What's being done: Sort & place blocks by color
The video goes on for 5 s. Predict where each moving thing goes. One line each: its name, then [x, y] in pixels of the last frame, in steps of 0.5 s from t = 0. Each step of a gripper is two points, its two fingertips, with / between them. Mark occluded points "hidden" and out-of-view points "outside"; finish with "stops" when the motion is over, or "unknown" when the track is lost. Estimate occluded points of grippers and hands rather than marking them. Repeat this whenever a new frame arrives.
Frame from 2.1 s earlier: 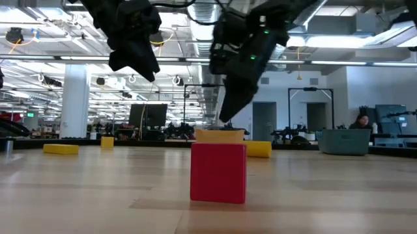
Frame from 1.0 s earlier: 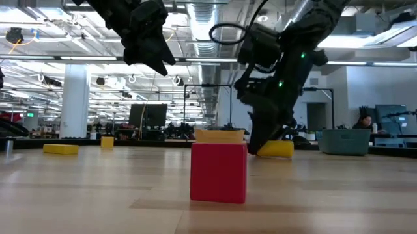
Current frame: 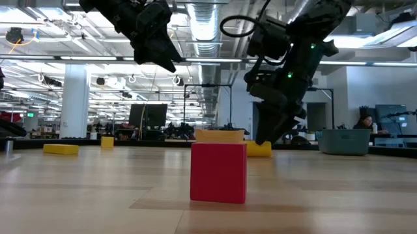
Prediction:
yellow cylinder block: [256, 149] [235, 149] [223, 148] [214, 148] [209, 148] [209, 148] [209, 148] [209, 148] [209, 148] [210, 148] [221, 148]
robot's left gripper: [175, 71]/[180, 62] [182, 64]/[184, 55] [179, 68]/[176, 61] [192, 66]/[192, 57] [195, 115]/[203, 114] [202, 135]/[212, 135] [203, 139]/[212, 140] [189, 126]/[196, 128] [159, 93]/[165, 95] [154, 77]/[163, 79] [155, 77]/[163, 79]
robot's right gripper: [255, 145]/[267, 146] [258, 159]/[259, 159] [258, 124]/[259, 124] [249, 111]/[254, 114] [240, 115]/[249, 119] [236, 110]/[242, 115] [238, 112]/[243, 117] [220, 120]/[224, 124] [203, 130]/[202, 129] [219, 146]/[215, 143] [230, 146]/[226, 144]

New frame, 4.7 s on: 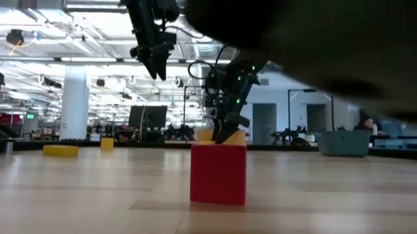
yellow cylinder block: [210, 148] [228, 147] [241, 137] [247, 113] [252, 88] [250, 57] [241, 28] [235, 15] [237, 16] [239, 24] [234, 37]
robot's left gripper: [154, 77]/[163, 79] [154, 77]/[162, 79] [154, 77]/[161, 79] [155, 77]/[160, 80] [168, 79]/[173, 76] [222, 43]/[220, 31] [233, 25]/[230, 9] [233, 22]/[230, 5] [239, 21]/[236, 15] [242, 19]/[240, 13] [242, 26]/[241, 19]
robot's right gripper: [220, 147]/[217, 144] [240, 145]/[236, 145] [250, 155]/[247, 156] [251, 154]/[250, 154] [250, 108]/[254, 110] [247, 56]/[254, 61] [233, 28]/[238, 35] [227, 18]/[233, 25] [228, 20]/[233, 27] [234, 21]/[239, 29] [234, 28]/[239, 35]

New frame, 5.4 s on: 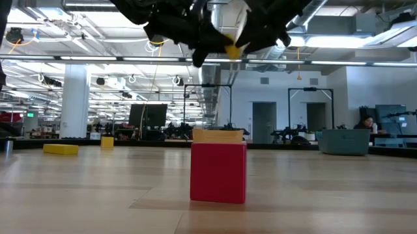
yellow cylinder block: [231, 47] [218, 87] [206, 127] hidden hidden hidden hidden hidden hidden hidden hidden
robot's left gripper: [230, 51]/[231, 46] [217, 116]/[219, 114] [204, 132]/[208, 132] [201, 123]/[207, 121] [189, 83]/[197, 79] [165, 59]/[171, 54] [134, 43]/[135, 32] [95, 45]/[91, 30] [92, 51]/[89, 39] [95, 62]/[93, 51] [99, 57]/[95, 45]
robot's right gripper: [235, 47]/[244, 53] [241, 60]/[251, 66] [235, 67]/[244, 72] [221, 64]/[228, 70] [229, 80]/[234, 86] [198, 72]/[205, 82] [140, 50]/[152, 62] [67, 40]/[88, 57] [36, 57]/[68, 76] [48, 74]/[81, 90] [50, 77]/[84, 93]

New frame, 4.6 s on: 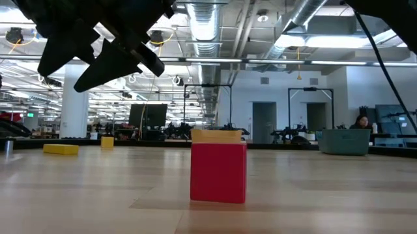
flat yellow rectangular block: [61, 149] [61, 149] [61, 149] [61, 149] [61, 149] [61, 149] [61, 148] [62, 149] [73, 145] [94, 133] [131, 102]
robot's left gripper: [95, 64]/[92, 54] [99, 56]/[93, 44] [95, 20]/outside [87, 21]/[80, 2] [86, 35]/[81, 19] [79, 46]/[76, 32] [84, 48]/[83, 35] [82, 52]/[83, 40] [83, 53]/[84, 42] [83, 53]/[83, 42] [79, 51]/[78, 38]
robot's right gripper: [44, 72]/[79, 89] [49, 76]/[83, 91] [41, 52]/[72, 71] [30, 58]/[60, 70] [31, 106]/[63, 111] [54, 140]/[84, 142] [69, 149]/[86, 149] [70, 147]/[86, 148] [70, 162]/[86, 161] [106, 113]/[113, 114] [133, 80]/[140, 82]

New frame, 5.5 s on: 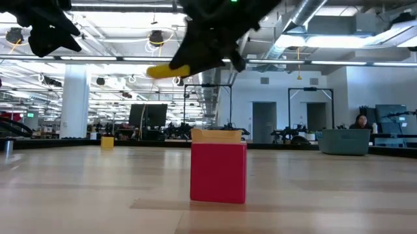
flat yellow rectangular block: [168, 71] [222, 61] [257, 58] [276, 60] [268, 61] [247, 65] [226, 71] [210, 72] [211, 71] [211, 76] [208, 95]
robot's left gripper: [81, 50]/[80, 37] [135, 47]/[137, 35] [175, 67]/[182, 51] [225, 72]/[233, 53] [241, 74]/[249, 56] [238, 72]/[243, 55] [220, 76]/[223, 60] [213, 76]/[214, 64] [211, 72]/[211, 71] [210, 79]/[212, 65] [211, 75]/[211, 73]
robot's right gripper: [170, 70]/[177, 75] [233, 56]/[236, 61] [266, 59]/[265, 64] [288, 60]/[286, 63] [279, 55]/[278, 57] [257, 75]/[257, 75] [232, 74]/[233, 73] [216, 73]/[218, 72] [218, 72]/[219, 72] stops

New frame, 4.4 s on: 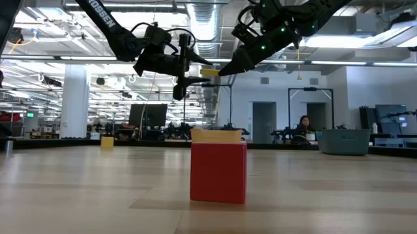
flat yellow rectangular block: [211, 72] [208, 91] [206, 110] [203, 129] hidden hidden hidden hidden hidden hidden hidden
robot's left gripper: [210, 79]/[212, 66] [211, 73]/[211, 71] [196, 114]/[197, 113] [200, 125]/[204, 121] [204, 119]/[212, 112] [204, 99]/[211, 92] [204, 92]/[211, 85] [183, 111]/[191, 107] [177, 105]/[184, 102] [174, 100]/[181, 96] [174, 92]/[182, 88]
robot's right gripper: [218, 74]/[219, 73] [216, 73]/[218, 72] [234, 82]/[247, 89] [240, 77]/[253, 85] [240, 76]/[252, 86] [229, 57]/[236, 74] [228, 56]/[235, 73] [208, 67]/[217, 85] [187, 65]/[196, 85] [184, 63]/[193, 82] [186, 67]/[195, 86]

